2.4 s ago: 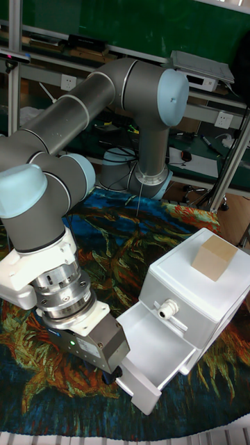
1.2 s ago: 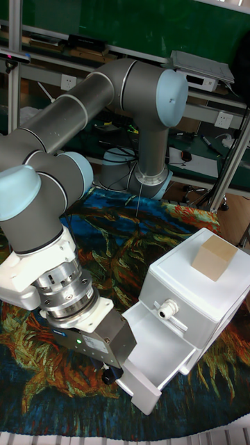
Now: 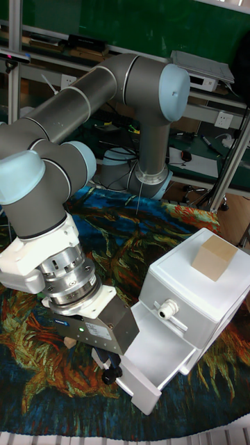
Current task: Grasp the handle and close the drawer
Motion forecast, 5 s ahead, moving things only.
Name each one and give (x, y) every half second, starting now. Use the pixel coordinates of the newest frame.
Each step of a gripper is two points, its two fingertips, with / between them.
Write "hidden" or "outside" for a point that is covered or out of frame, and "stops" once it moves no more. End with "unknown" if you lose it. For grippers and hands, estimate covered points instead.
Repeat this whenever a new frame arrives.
robot gripper: (104, 361)/(116, 367) (100, 366)/(115, 372) (95, 370)/(113, 378) (91, 375)/(111, 383) (95, 382)/(116, 391) (93, 383)/(113, 392) (92, 383)/(111, 393) (91, 384)/(110, 394) (96, 384)/(112, 393) (101, 383)/(114, 391) (105, 382)/(116, 388)

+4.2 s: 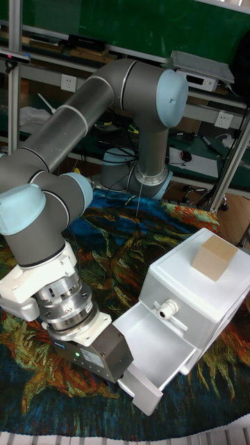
white drawer with black knob: (149, 349) (151, 348) (153, 347) (154, 346) (155, 346) (156, 344) (158, 343) (159, 345) stops
robot gripper: (98, 384)/(113, 392) (102, 383)/(115, 389) (107, 381)/(117, 387) (108, 381)/(118, 386) (109, 381)/(119, 386) (111, 377)/(121, 382) (113, 377)/(123, 382) (113, 384)/(123, 389) (113, 388)/(124, 393) stops

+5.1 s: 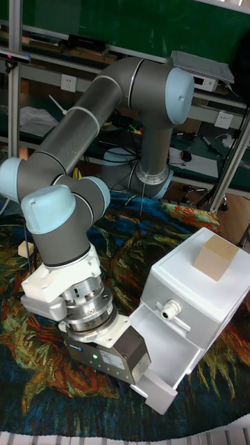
white drawer with black knob: (160, 347) (160, 345) (161, 344) (162, 343) (161, 341) (160, 339) (161, 339) (161, 338) (161, 335) (162, 330) (163, 325)
white plastic drawer cabinet: (195, 299) (196, 299) (196, 298) (197, 297) (197, 297) (198, 297) (198, 297) (198, 296) (198, 295) (199, 293) (200, 290)
large wooden cube: (216, 257) (216, 257) (217, 256) (217, 256) (218, 256) (219, 256) (219, 256) (219, 255) (220, 254) (221, 252) (221, 250)
robot gripper: (114, 389)/(125, 394) (115, 387)/(126, 392) (116, 384)/(127, 389) (116, 381)/(127, 386) (114, 379)/(125, 383) (113, 376)/(124, 381) (113, 376)/(124, 381) (114, 375)/(124, 380) (115, 371)/(125, 376) (116, 364)/(127, 368) (118, 356)/(128, 361)

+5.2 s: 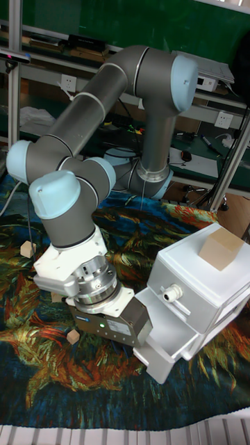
white drawer with black knob: (163, 323) (170, 320) (176, 317) (180, 313) (182, 311) (187, 308) (190, 306) (192, 304) (193, 303) (194, 302) (195, 301)
white plastic drawer cabinet: (200, 289) (202, 289) (203, 288) (204, 288) stops
large wooden cube: (221, 249) (223, 248) (224, 247) (225, 247) (225, 247) (225, 247) (225, 247) (226, 247) stops
robot gripper: (118, 354)/(129, 358) (127, 351)/(137, 355) (135, 349)/(145, 353) (139, 344)/(150, 348) (143, 340)/(153, 343) (148, 337)/(158, 341) (152, 335)/(162, 339) (154, 333)/(164, 337) (156, 331)/(166, 335) (158, 328)/(167, 332) (159, 326)/(168, 330)

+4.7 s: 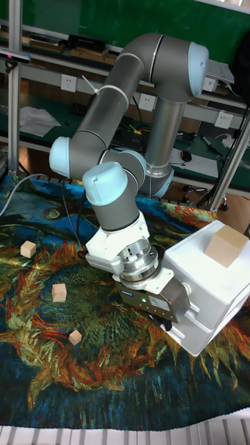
robot gripper: (158, 327)/(168, 331) (159, 326)/(169, 330) (159, 325)/(169, 329) (160, 326)/(170, 329) (160, 326)/(171, 329) (154, 326)/(169, 329) (148, 326)/(168, 329) (126, 321)/(146, 323) (111, 316)/(130, 318) (99, 305)/(112, 306) (87, 293)/(95, 295)

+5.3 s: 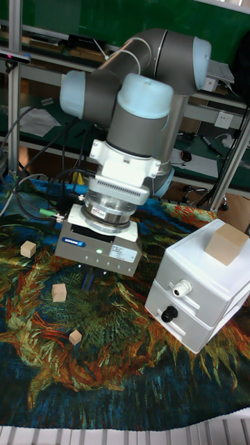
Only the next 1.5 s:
robot gripper: (83, 289)/(88, 291) (89, 288)/(94, 290) (91, 288)/(97, 290) (93, 288)/(98, 289)

